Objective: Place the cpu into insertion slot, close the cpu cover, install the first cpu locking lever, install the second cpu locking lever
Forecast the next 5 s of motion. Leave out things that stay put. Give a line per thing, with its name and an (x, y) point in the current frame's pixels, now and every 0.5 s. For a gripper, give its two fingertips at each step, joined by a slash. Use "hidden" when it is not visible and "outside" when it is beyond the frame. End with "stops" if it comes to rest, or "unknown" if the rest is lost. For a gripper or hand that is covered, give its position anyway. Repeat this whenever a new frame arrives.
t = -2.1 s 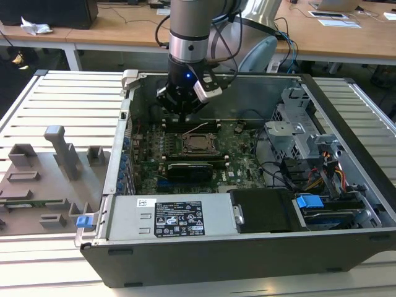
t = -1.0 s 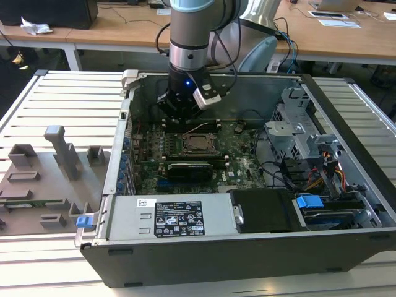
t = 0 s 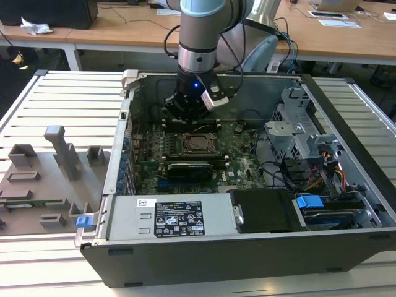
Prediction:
gripper: (188, 131)/(188, 131) (191, 131)/(191, 131) (194, 130)/(194, 130) (199, 130)/(199, 130) (204, 130)/(204, 130) (205, 123)/(205, 123) (206, 118)/(206, 117) (206, 115)/(206, 115) (204, 119)/(203, 119) (202, 123)/(202, 123) (202, 123)/(202, 123)

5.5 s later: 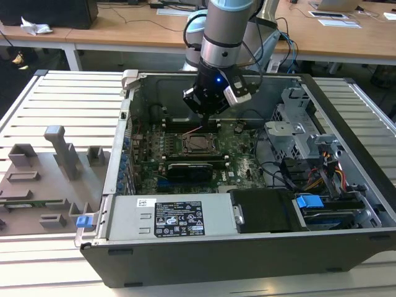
gripper: (204, 125)/(203, 125) (205, 128)/(204, 128) (205, 131)/(205, 131) (205, 132)/(205, 132) (205, 134)/(205, 134) (205, 133)/(205, 133) (206, 131)/(205, 131) (205, 134)/(205, 134) (205, 135)/(205, 135) (206, 130)/(206, 130) (206, 131)/(206, 131)

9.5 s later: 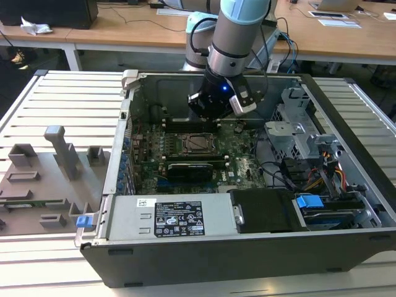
gripper: (207, 128)/(206, 128) (207, 131)/(207, 131) (208, 135)/(207, 135) (208, 136)/(208, 136) (208, 134)/(208, 134) (208, 131)/(208, 131) (209, 126)/(209, 126) (210, 121)/(210, 120) stops

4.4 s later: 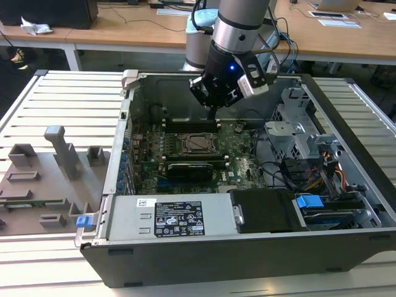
gripper: (210, 118)/(210, 118) (210, 118)/(210, 118) (210, 118)/(210, 118) (211, 121)/(211, 121) (212, 125)/(211, 125) (213, 131)/(212, 131) (213, 137)/(213, 137) (214, 138)/(213, 138) (214, 139)/(213, 139) stops

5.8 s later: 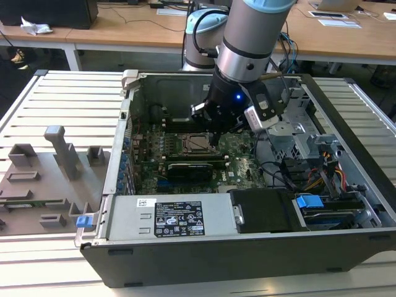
gripper: (214, 143)/(213, 143) (213, 145)/(213, 145) (213, 141)/(212, 141) (211, 143)/(211, 143) (209, 145)/(209, 145) (209, 147)/(208, 147) (208, 148)/(207, 148) (206, 150)/(206, 150) (203, 151)/(202, 151) (197, 153)/(196, 153) (191, 153)/(191, 153)

